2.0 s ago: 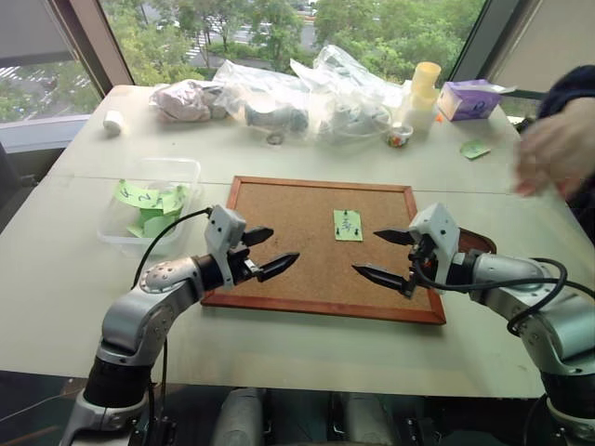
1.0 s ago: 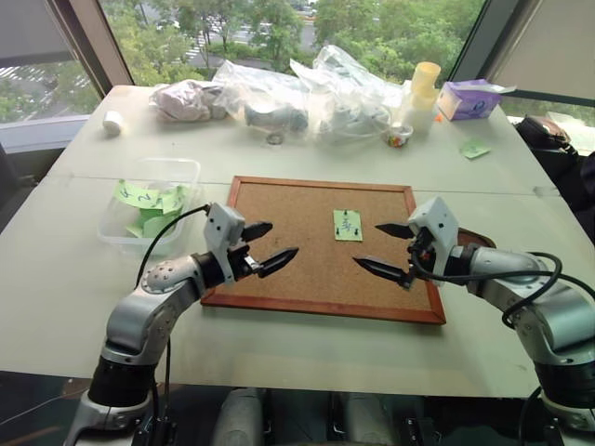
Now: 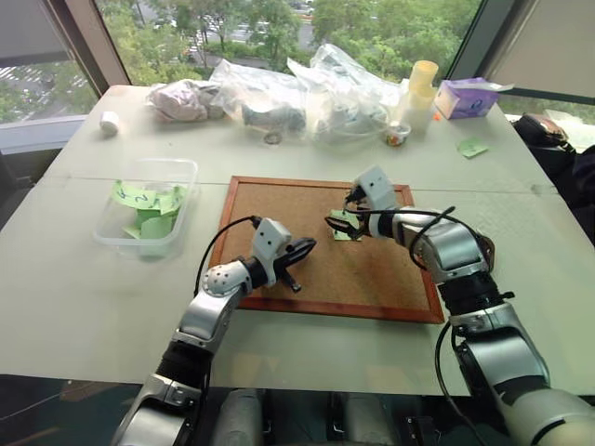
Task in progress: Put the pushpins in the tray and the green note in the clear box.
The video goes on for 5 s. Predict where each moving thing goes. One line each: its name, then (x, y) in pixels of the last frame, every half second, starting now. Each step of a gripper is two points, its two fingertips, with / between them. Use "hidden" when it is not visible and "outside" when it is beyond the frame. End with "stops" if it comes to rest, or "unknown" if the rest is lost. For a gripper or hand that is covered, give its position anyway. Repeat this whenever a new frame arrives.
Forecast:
black pushpin: (343, 213) (339, 213) (343, 201) (397, 194) (460, 246) hidden (467, 238) (466, 237) (465, 237) hidden hidden
black pushpin: hidden (351, 230) (352, 231) (353, 232) (350, 233) (348, 232) (351, 233) (349, 233) (357, 227) (412, 212) (443, 242)
right gripper: (346, 199)/(324, 218) (341, 210)/(337, 214) (344, 198)/(340, 201) (398, 191)/(395, 194) (462, 242)/(457, 246) (446, 224)/(424, 230) (372, 223)/(354, 234) (353, 223)/(336, 235) (358, 224)/(354, 227) (413, 209)/(409, 211) (451, 235)/(440, 241)

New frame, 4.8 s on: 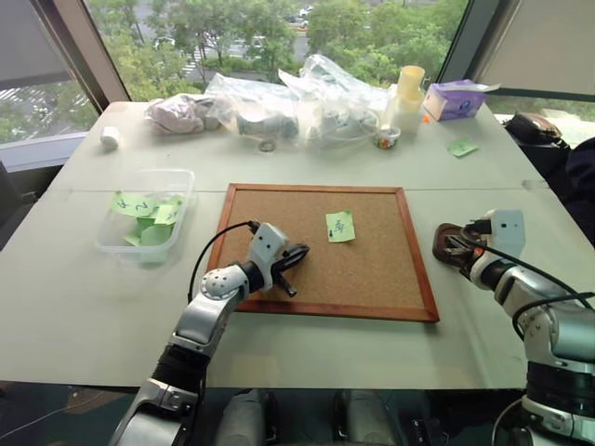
green paper note: (340, 227) (342, 227) (342, 227) (341, 227) (338, 226) (337, 205) (329, 211) (329, 214) (329, 217) (316, 210) (314, 212)
black pushpin: (448, 242) (435, 243) hidden (429, 242) (425, 242) hidden hidden hidden hidden (434, 246) (434, 246)
black pushpin: (331, 233) (333, 233) (333, 233) (332, 233) (328, 233) (329, 216) (323, 224) (322, 228) (331, 220) (432, 216) (458, 238)
left gripper: (306, 245)/(310, 248) (308, 245)/(311, 248) (308, 245)/(311, 248) (307, 245)/(310, 248) (304, 245)/(307, 248) (290, 248)/(294, 251) (300, 211)/(306, 213) (321, 197)/(329, 197) (323, 202)/(329, 205) (311, 196)/(316, 198) (311, 197)/(315, 199)
right gripper: (450, 237)/(445, 240) (452, 233)/(433, 242) (403, 209)/(368, 221) (350, 223)/(321, 234) (330, 230)/(322, 234) (329, 213)/(326, 216) (323, 221)/(320, 225) (322, 224)/(318, 228) (332, 216)/(328, 220) (433, 212)/(429, 215) (461, 234)/(454, 237)

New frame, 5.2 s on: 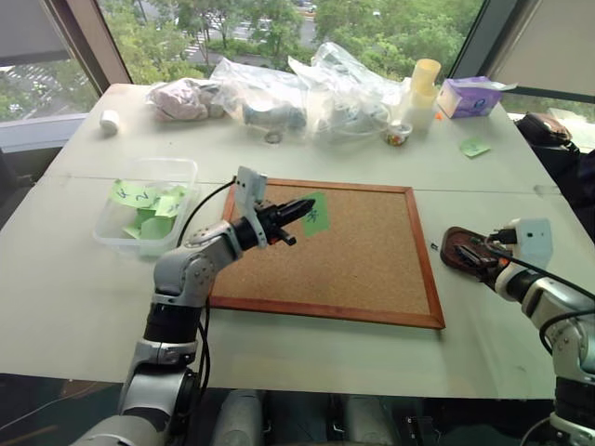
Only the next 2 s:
green paper note: (314, 214) (254, 165) (127, 154) (149, 202) (152, 208)
left gripper: (311, 199)/(316, 201) (246, 152)/(250, 154) (114, 141)/(119, 144) (152, 178)/(166, 182) (168, 178)/(197, 182)
right gripper: (462, 245)/(455, 248) (414, 217)/(392, 233) (367, 211)/(345, 237) (370, 214)/(348, 240) (379, 220)/(357, 246)

